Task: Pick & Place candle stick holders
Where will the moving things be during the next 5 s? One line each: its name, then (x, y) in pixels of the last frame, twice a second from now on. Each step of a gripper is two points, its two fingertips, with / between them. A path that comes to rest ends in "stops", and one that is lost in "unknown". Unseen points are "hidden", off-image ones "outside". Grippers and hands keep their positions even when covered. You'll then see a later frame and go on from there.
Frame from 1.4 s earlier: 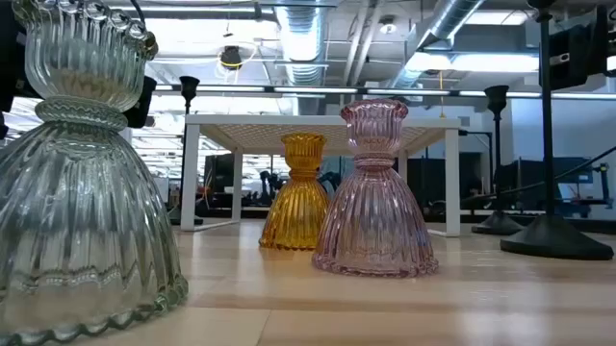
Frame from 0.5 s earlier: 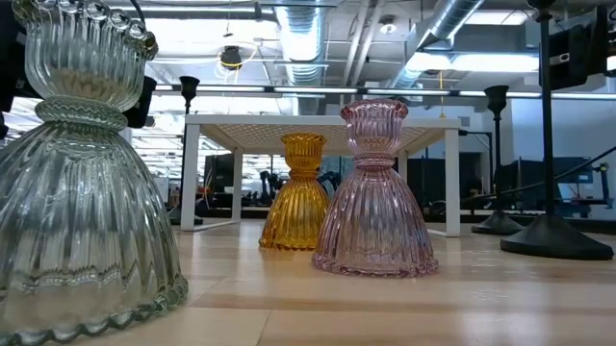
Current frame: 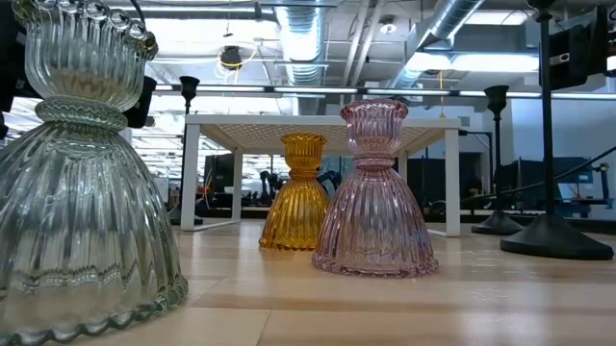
robot's left gripper: (158, 98)/(157, 97) (158, 98)/(157, 98) (158, 98)/(157, 97) (158, 97)/(157, 97) (159, 95)/(158, 94) (159, 93)/(158, 93) (159, 92)/(158, 91) (160, 90)/(159, 90) (160, 89)/(159, 88) stops
robot's right gripper: outside/(602, 16) outside/(601, 16) outside/(601, 16) outside/(601, 16) outside/(601, 15) outside/(601, 16) outside/(601, 15) outside/(601, 15) outside/(601, 16) outside/(601, 16) outside

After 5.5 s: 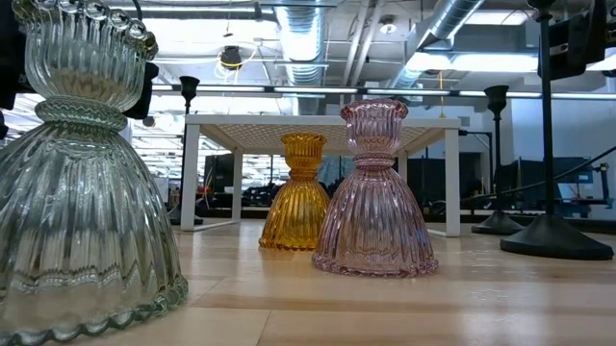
robot's left gripper: (161, 84)/(160, 83) (161, 84)/(160, 83) (161, 83)/(160, 82) (177, 94)/(176, 93) (177, 129)/(177, 129) (171, 131)/(173, 131) (175, 125)/(179, 124) (181, 131)/(189, 129) (190, 131)/(199, 130) stops
robot's right gripper: outside outside outside/(576, 1) (522, 27)/(493, 54) (516, 37)/(490, 63) (516, 46)/(490, 69) (516, 46)/(490, 69) (516, 46)/(489, 69) (506, 53)/(486, 74) stops

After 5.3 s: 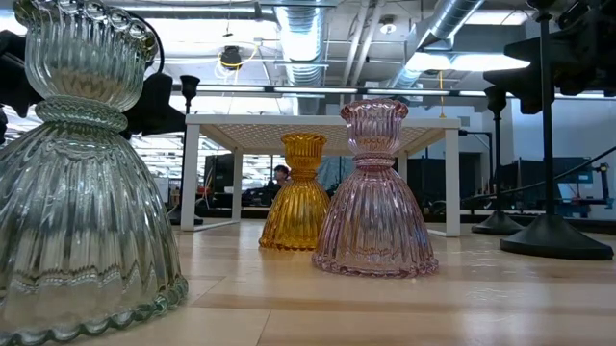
black metal candlestick holder: (186, 150) (204, 109) (223, 67) (248, 49) (275, 64) (271, 71) stops
robot's left gripper: (196, 130)/(197, 130) (198, 109)/(199, 109) (209, 15)/(210, 16) (263, 29)/(264, 29) (281, 50)/(282, 49) (279, 61)/(280, 61) (279, 61)/(281, 60) (274, 58)/(281, 55) (257, 33)/(264, 29) (234, 40)/(237, 36) (211, 63)/(211, 62)

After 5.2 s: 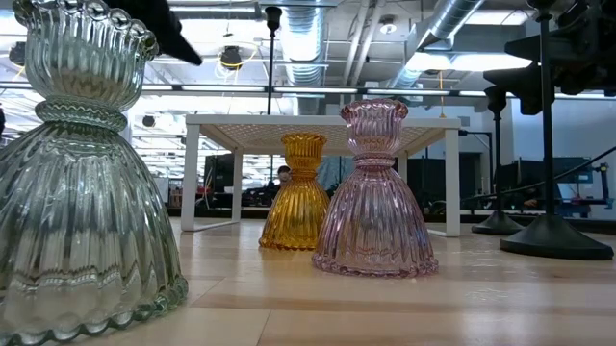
black metal candlestick holder: (550, 123) (550, 123) (550, 123) (550, 123) (550, 123) (550, 123) (550, 123) (546, 119) (524, 76) (478, 29) (425, 40)
robot's left gripper: (200, 69)/(200, 69) (185, 77)/(185, 77) (175, 72)/(174, 72) stops
robot's right gripper: (505, 51)/(485, 74) (505, 50)/(485, 73) (521, 53)/(494, 82) (575, 48)/(525, 83) (558, 59)/(511, 93) (554, 54)/(503, 95) (560, 48)/(504, 94) (520, 57)/(516, 61) (496, 13)/(495, 14) outside outside

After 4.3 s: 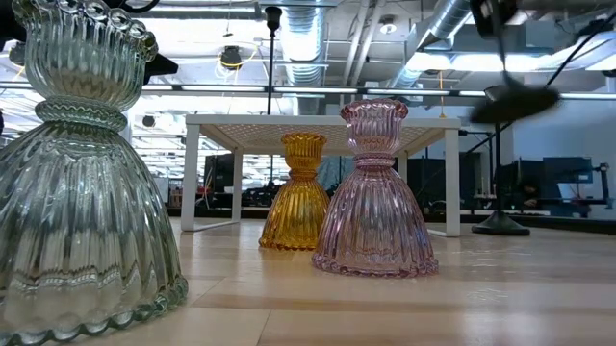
black metal candlestick holder: (500, 25) (447, 36) (406, 53) (387, 73) stops
robot's right gripper: outside outside (392, 17)/(392, 17) (371, 56)/(371, 56) (369, 63)/(369, 63) (371, 65)/(371, 66) (374, 54)/(374, 61) (415, 28)/(414, 43) (474, 43)/(469, 58) (509, 66)/(505, 80) (524, 92)/(520, 105)

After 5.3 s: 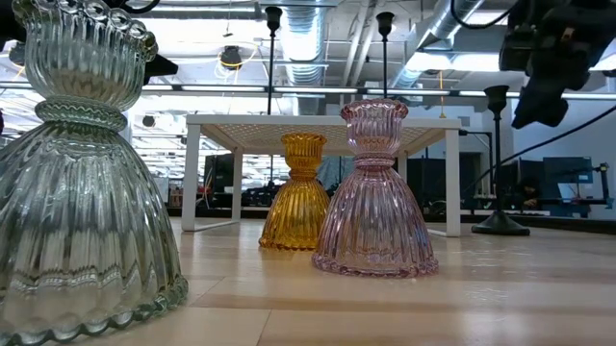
black metal candlestick holder: (499, 161) (491, 161) (488, 162) (489, 162) (493, 160) (491, 156) (490, 135) (490, 114) (467, 97) (438, 80) (409, 64)
robot's right gripper: (519, 115)/(516, 126) (489, 127)/(489, 136) (488, 145)/(489, 153) (490, 146)/(491, 154) (493, 149)/(495, 156) (486, 147)/(486, 151) (485, 148)/(485, 149) (486, 109)/(486, 109) (458, 47)/(458, 47) (389, 34)/(389, 35) (399, 51)/(399, 51)

